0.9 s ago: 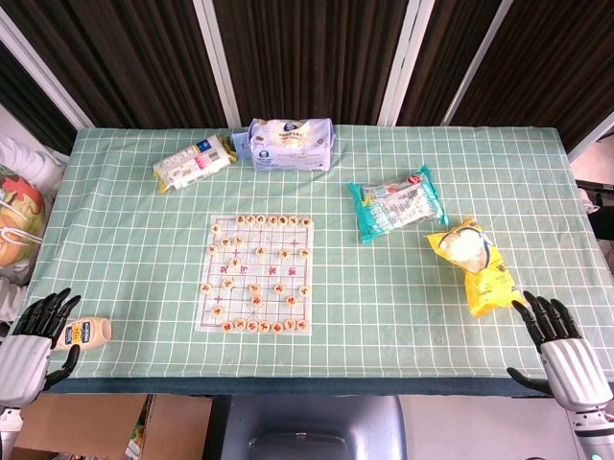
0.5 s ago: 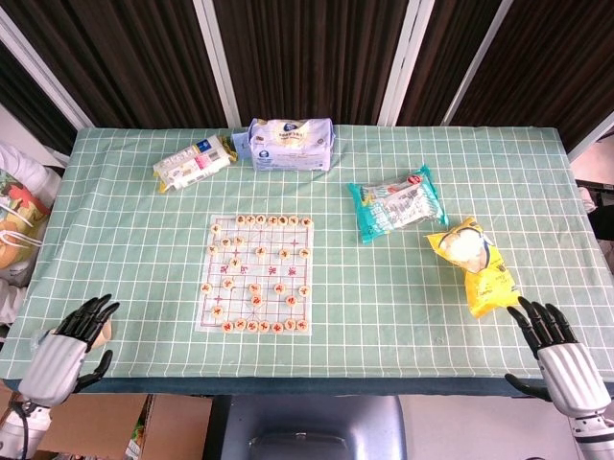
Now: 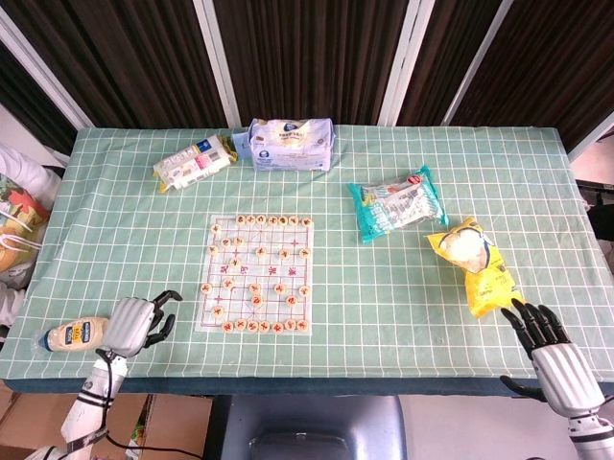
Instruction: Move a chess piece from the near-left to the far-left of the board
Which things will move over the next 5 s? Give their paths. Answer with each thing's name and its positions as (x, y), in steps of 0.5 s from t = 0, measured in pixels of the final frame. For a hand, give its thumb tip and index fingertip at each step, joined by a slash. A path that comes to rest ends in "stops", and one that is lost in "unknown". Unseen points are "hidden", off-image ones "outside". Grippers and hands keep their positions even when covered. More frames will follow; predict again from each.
round wooden chess piece with red character: (217, 311) (217, 311) (217, 311) (217, 311) (216, 311) (216, 303) (220, 259) (221, 240) stops
left robot hand: (173, 315)/(181, 299) (194, 313)/(201, 296) (215, 319)/(221, 300) (217, 319)/(223, 301) (215, 318)/(219, 305) (215, 310)/(218, 295) (220, 265)/(222, 251) (222, 247)/(223, 233) stops

